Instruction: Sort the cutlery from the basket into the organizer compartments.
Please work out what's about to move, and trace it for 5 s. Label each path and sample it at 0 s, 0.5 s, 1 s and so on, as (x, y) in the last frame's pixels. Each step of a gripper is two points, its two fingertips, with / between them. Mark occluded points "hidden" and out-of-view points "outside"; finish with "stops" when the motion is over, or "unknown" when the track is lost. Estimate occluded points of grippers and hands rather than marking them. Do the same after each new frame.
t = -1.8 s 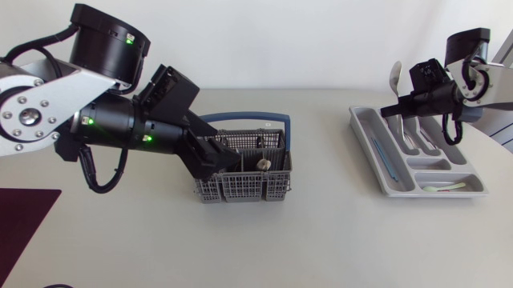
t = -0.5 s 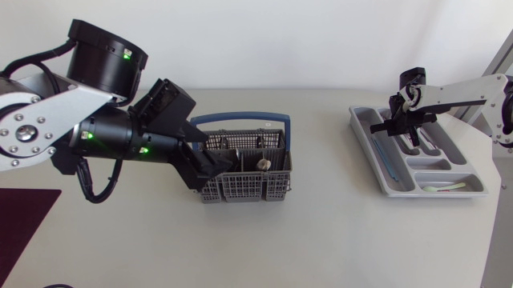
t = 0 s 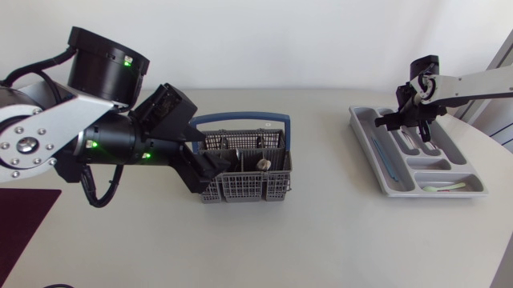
metal teaspoon: (239, 160) (239, 160) hidden hidden hidden hidden hidden hidden hidden (234, 134) (256, 154)
robot's left gripper: (205, 143)/(230, 173) (209, 152)/(235, 177) (216, 151)/(245, 164) (229, 154)/(251, 163) (235, 156)/(248, 161) (235, 155)/(244, 158) (235, 154)/(239, 155) (236, 161)/(238, 161) (231, 124)/(232, 125) (237, 129)/(238, 130) (268, 156)/(268, 156)
robot's right gripper: (392, 129)/(407, 127) (376, 113)/(397, 107) (365, 118)/(387, 111) (367, 122)/(389, 115) (367, 122)/(389, 116) (368, 124)/(390, 117) (368, 124)/(390, 117) (370, 125)/(392, 117) (363, 120)/(386, 111) (329, 127)/(349, 110) (304, 194)/(313, 166)

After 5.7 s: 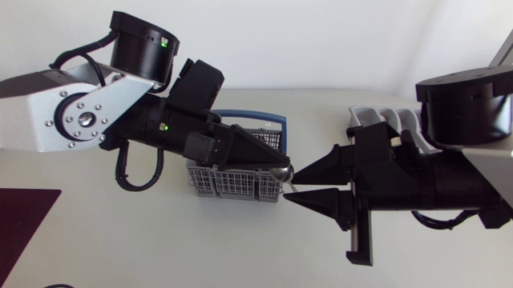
metal teaspoon: (287, 181) (322, 177) (357, 174) (390, 172) (411, 177) (432, 181) (440, 184) stops
robot's left gripper: (288, 172)/(288, 172) (283, 173)/(285, 174) (242, 107)/(265, 117) (240, 127)/(265, 151) (241, 136)/(265, 163) (245, 138)/(269, 165) (245, 139)/(269, 167) (244, 139)/(266, 172) (236, 143)/(256, 175) (225, 158)/(242, 192) (219, 162)/(236, 194)
robot's right gripper: (282, 199)/(285, 183) (278, 197)/(279, 195) (322, 187)/(322, 187) (387, 180)/(387, 180) (429, 176)/(429, 176) (441, 176)/(441, 176) (434, 187)/(436, 179) (438, 179)/(449, 158) (377, 163)/(392, 144) (299, 158)/(312, 149) (264, 161)/(276, 158)

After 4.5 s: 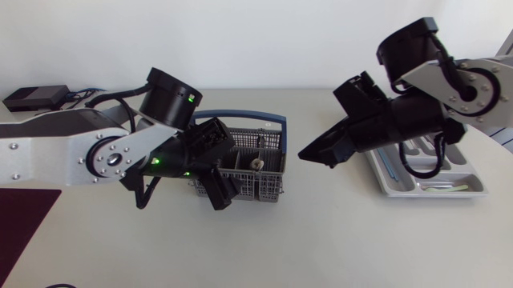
metal teaspoon: (256, 169) (256, 169) (256, 169) (256, 169) (256, 169) (254, 163) (251, 155) (309, 121) (381, 147) (442, 175) (450, 182)
robot's left gripper: (225, 158)/(242, 192) (219, 162)/(236, 194) (213, 161)/(230, 191) (211, 164)/(229, 194) (210, 166)/(228, 197) (208, 167)/(226, 198) (207, 164)/(225, 195) (209, 164)/(227, 196) (213, 166)/(231, 200) (218, 172)/(235, 207) (219, 171)/(237, 206)
robot's right gripper: (299, 158)/(312, 149) (264, 161)/(276, 158) (253, 165)/(263, 163) (249, 166)/(258, 164) (247, 168)/(252, 167) (243, 166)/(243, 166) (243, 151)/(243, 151) (313, 108)/(313, 108) (399, 153)/(399, 153) (447, 169)/(447, 169) (452, 177)/(452, 177)

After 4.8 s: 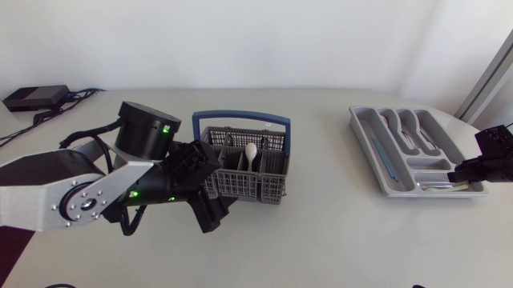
metal teaspoon: (454, 181) (445, 185) stops
robot's left gripper: (219, 172)/(237, 207) (219, 172)/(237, 206) (219, 171)/(237, 206) (218, 169)/(237, 203) (212, 163)/(232, 195) (210, 164)/(229, 194) (208, 164)/(227, 193) (207, 164)/(227, 193) (206, 169)/(225, 198) stops
robot's right gripper: (454, 172)/(454, 172) (446, 177)/(447, 177) (443, 176)/(457, 172) (388, 163)/(403, 153) (302, 159)/(318, 149) (259, 167)/(274, 157) (266, 154)/(281, 147) (269, 153)/(283, 146) (252, 156)/(267, 149) (246, 149)/(260, 142) (243, 148)/(257, 142)

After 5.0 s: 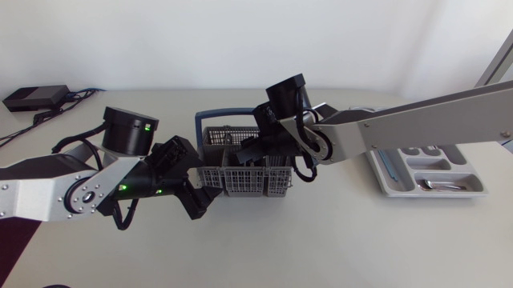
gray cutlery basket with blue handle: (244, 155) (236, 158) (228, 162) (228, 162) (228, 162) (227, 162) (225, 162) (208, 160) (197, 159) (195, 160) (211, 157)
white plastic spoon: hidden hidden hidden hidden hidden hidden hidden hidden (206, 157) (204, 158) (220, 155)
robot's left gripper: (203, 169)/(223, 198) (204, 169)/(223, 198) (202, 169)/(222, 197) (201, 165)/(221, 193) (201, 168)/(221, 194) (203, 168)/(222, 194) (170, 151)/(192, 176) (147, 143)/(168, 162) (134, 157)/(152, 176) (119, 159)/(140, 174) (150, 155)/(169, 172)
robot's right gripper: (243, 148)/(257, 142) (235, 152)/(249, 145) (229, 159)/(243, 151) (230, 151)/(245, 143) (229, 155)/(244, 147) (228, 156)/(242, 148) (231, 149)/(247, 140) (236, 150)/(253, 141) (246, 148)/(262, 140) (241, 143)/(258, 134) (239, 144)/(255, 136)

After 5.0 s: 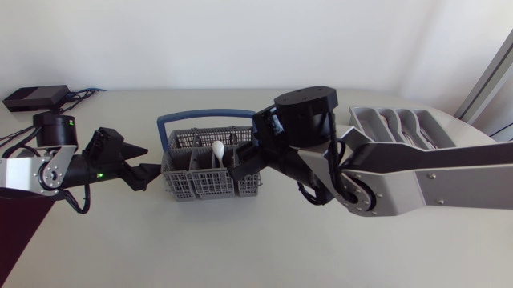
gray cutlery basket with blue handle: (211, 157) (232, 153) (234, 152) (237, 152) (240, 151) (241, 152) (243, 152) (244, 153) (245, 154) stops
white plastic spoon: (220, 155) hidden hidden hidden hidden hidden (256, 154) (255, 156) (255, 157) hidden hidden
robot's left gripper: (150, 155)/(169, 172) (172, 149)/(191, 167) (175, 152)/(194, 170) (178, 153)/(197, 170) (181, 152)/(200, 169) (182, 152)/(201, 170) (185, 155)/(203, 172) (185, 155)/(204, 172) stops
robot's right gripper: (239, 144)/(255, 136) (221, 147)/(237, 138) (222, 143)/(237, 136) (227, 136)/(243, 131) (241, 135)/(256, 131) (246, 135)/(262, 132) (245, 140)/(261, 136) (240, 146)/(256, 142) (238, 144)/(254, 140) (234, 143)/(251, 139) (243, 153)/(255, 149)

